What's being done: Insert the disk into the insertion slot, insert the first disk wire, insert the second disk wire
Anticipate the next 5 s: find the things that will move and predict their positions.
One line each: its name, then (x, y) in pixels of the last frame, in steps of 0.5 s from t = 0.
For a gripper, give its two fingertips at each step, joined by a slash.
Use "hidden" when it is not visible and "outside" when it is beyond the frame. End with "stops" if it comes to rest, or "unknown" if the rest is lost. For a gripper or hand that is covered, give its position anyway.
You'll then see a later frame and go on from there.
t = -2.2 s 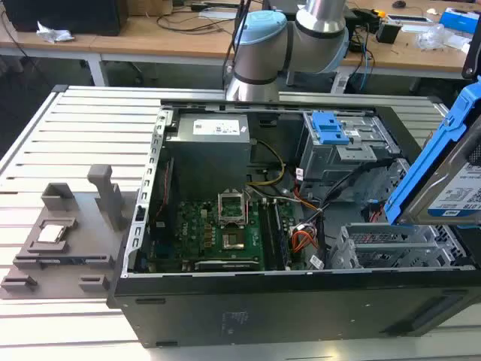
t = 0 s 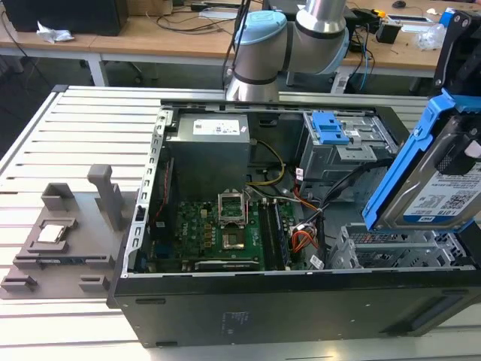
hard disk in blue caddy: (452, 167) (450, 169) (448, 171) (445, 174) (442, 176) (440, 179) (437, 181) (434, 183) (431, 185) (428, 187) (426, 189)
gripper: (437, 144)/(452, 164) (434, 147)/(449, 167) (432, 150)/(447, 170) (430, 153)/(445, 172) (428, 155)/(443, 175) (426, 159)/(440, 179) (421, 163)/(435, 183) (421, 160)/(434, 179) (416, 167)/(429, 185) (413, 169)/(426, 187) (410, 170)/(423, 188)

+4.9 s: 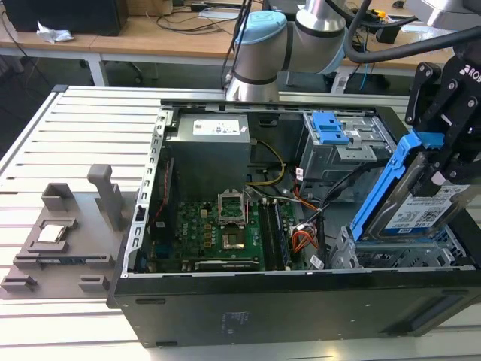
hard disk in blue caddy: (426, 189) (426, 190) (426, 191) (425, 192) (428, 192) (431, 191) (433, 191) (431, 194) (429, 195) (428, 197) (428, 199)
gripper: (411, 169)/(424, 188) (408, 174)/(420, 192) (407, 173)/(419, 191) (409, 176)/(422, 194) (414, 176)/(426, 194) (418, 176)/(431, 193) (419, 176)/(431, 194) (417, 179)/(428, 196) (414, 183)/(425, 200) (412, 185)/(423, 203) (410, 188)/(421, 205)

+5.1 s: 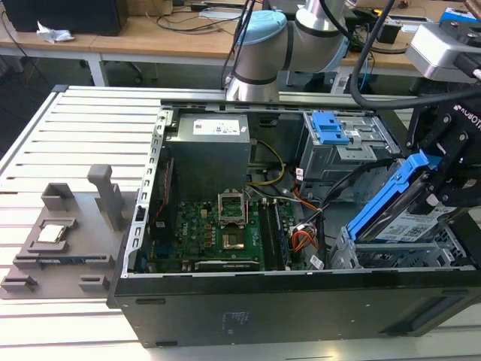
hard disk in blue caddy: (428, 199) (417, 212) (406, 224) (396, 237) (385, 249) (381, 254) stops
gripper: (410, 188)/(421, 206) (407, 191)/(418, 209) (407, 192)/(417, 210) (407, 192)/(417, 210) (405, 190)/(419, 212) (406, 190)/(419, 212) (410, 199)/(413, 204) stops

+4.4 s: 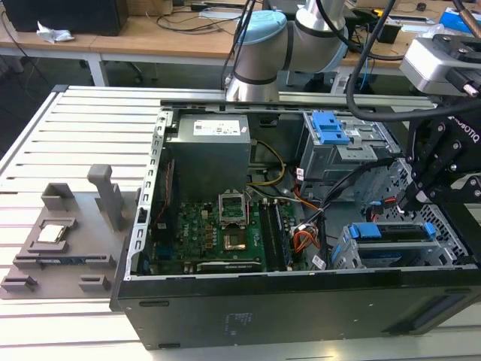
gripper: (411, 201)/(411, 202) (411, 202)/(411, 202) (411, 205)/(411, 205) (417, 199)/(417, 199) (423, 188)/(423, 188) (426, 183)/(426, 183) (426, 183)/(426, 183) (425, 181)/(427, 185) (420, 174)/(433, 192) stops

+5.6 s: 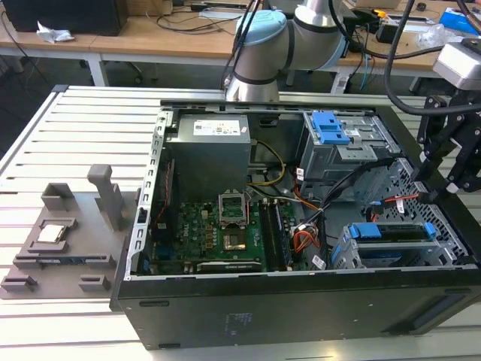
multicoloured disk power cable with black connector: (397, 201) (397, 201) (397, 201) (397, 201) (398, 200) (399, 200) (399, 199) (397, 201) (394, 203) (391, 205) (388, 207)
gripper: (424, 175)/(440, 193) (425, 182)/(442, 199) (424, 185)/(442, 202) (424, 187)/(442, 204) (424, 187)/(442, 204) (427, 192)/(437, 201) (430, 194)/(434, 198) (430, 194)/(434, 198) (419, 198)/(423, 202) (420, 207)/(424, 211) (413, 208)/(416, 212)

